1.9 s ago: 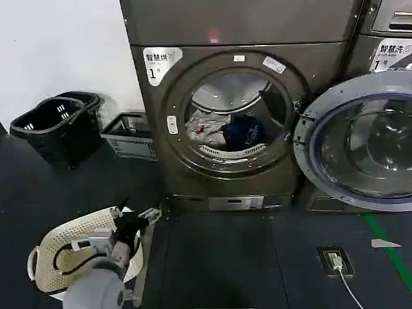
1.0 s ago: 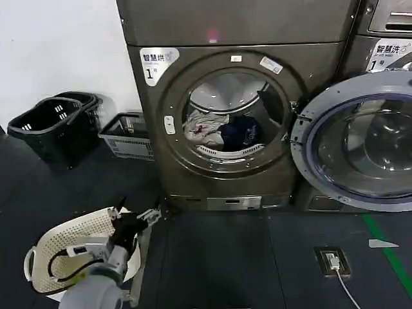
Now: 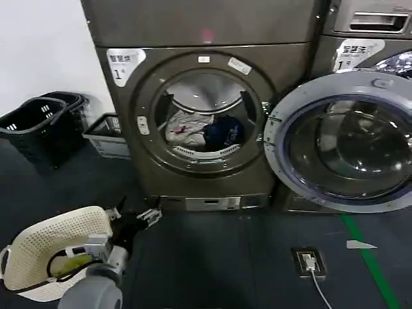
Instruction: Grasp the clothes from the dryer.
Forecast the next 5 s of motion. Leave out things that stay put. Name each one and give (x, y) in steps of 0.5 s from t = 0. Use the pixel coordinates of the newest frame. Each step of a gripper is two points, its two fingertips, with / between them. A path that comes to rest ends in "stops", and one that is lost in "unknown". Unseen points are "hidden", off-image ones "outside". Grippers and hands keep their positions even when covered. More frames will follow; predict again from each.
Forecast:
beige garment with red print: (188, 129) (180, 130) (173, 130) (165, 131) (164, 130) (164, 131) (164, 133) (164, 136) (164, 138) (161, 144) (159, 150)

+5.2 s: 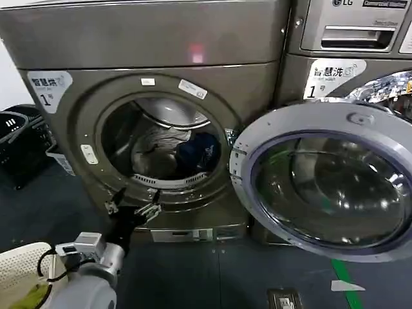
beige garment with red print: (158, 153) (156, 160) (152, 167) (149, 174) (143, 185) (140, 191) stops
robot's left gripper: (127, 187)/(153, 188) (126, 187)/(152, 188) (128, 187)/(154, 188) (130, 185)/(156, 186) (140, 166)/(163, 168) (155, 146)/(175, 147) (163, 136)/(181, 138) (180, 139)/(194, 147) (176, 150)/(182, 165) (162, 160)/(161, 176) (156, 170)/(154, 186)

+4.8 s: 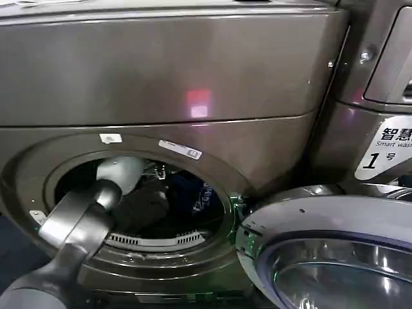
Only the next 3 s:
beige garment with red print: (140, 191) (140, 193) (139, 195) (140, 196) (148, 194) (159, 192) (161, 201)
robot's left gripper: (157, 165)/(155, 181) (154, 176)/(152, 192) (152, 185)/(152, 186) (155, 183)/(155, 184) (174, 165)/(175, 166) (185, 138)/(185, 138) (172, 124)/(173, 124)

